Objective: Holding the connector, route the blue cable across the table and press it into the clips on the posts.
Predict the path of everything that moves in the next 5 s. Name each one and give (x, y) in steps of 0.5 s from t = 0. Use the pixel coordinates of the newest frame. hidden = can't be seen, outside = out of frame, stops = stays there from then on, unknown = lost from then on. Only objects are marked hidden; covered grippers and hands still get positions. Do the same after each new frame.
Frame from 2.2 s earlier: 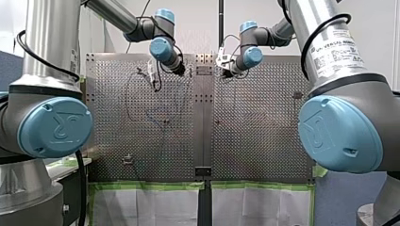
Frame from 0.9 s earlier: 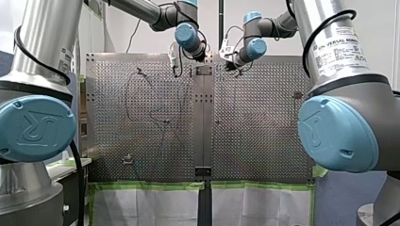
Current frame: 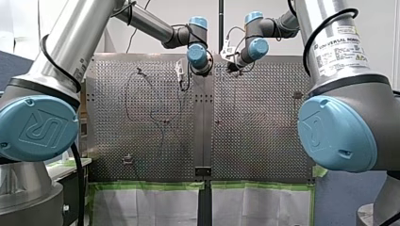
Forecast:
blue cable with connector: (169, 104) (169, 104) (169, 104) (169, 105) (170, 105) (170, 106) (170, 108) (171, 109) (172, 111) stops
robot's left gripper: (205, 69) (204, 68) (205, 68) (205, 74) (205, 74) (203, 79) (202, 88) (204, 98) (206, 120) (206, 122) (207, 125)
robot's right gripper: (229, 68) (229, 68) (229, 68) (231, 68) (231, 68) (229, 70) (229, 83) (232, 95) (232, 111) (235, 120) (239, 119)

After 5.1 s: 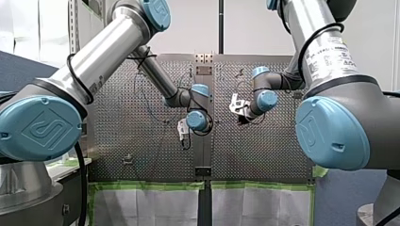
robot's left gripper: (208, 125) (206, 121) (202, 114) (205, 114) (206, 118) (210, 115) (223, 108) (233, 115) (235, 108) (238, 115) (236, 121)
robot's right gripper: (240, 120) (243, 119) (247, 116) (248, 115) (249, 116) (251, 118) (254, 109) (258, 110) (254, 112) stops

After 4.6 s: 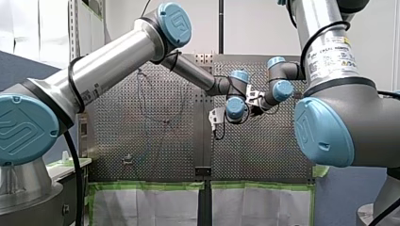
blue cable with connector: (178, 109) (178, 109) (178, 109) (179, 107) (180, 105) (180, 103) stops
robot's left gripper: (237, 116) (237, 121) (237, 120) (235, 111) (234, 94) (234, 87) (232, 77) (233, 76) (230, 75) (229, 78) (231, 81)
robot's right gripper: (253, 112) (252, 111) (252, 109) (251, 97) (253, 80) (254, 72) (253, 70) (254, 69) (257, 70) (262, 70) (262, 71)

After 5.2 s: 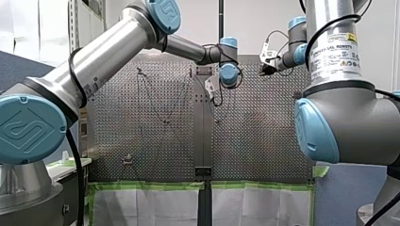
robot's left gripper: (231, 81) (229, 77) (235, 67) (225, 58) (220, 46) (215, 33) (210, 33) (211, 54) (211, 85) (205, 99) (197, 114)

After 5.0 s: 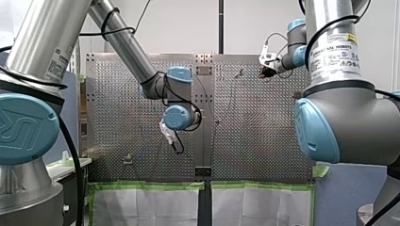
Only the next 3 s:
robot's left gripper: (197, 114) (188, 127) (185, 130) stops

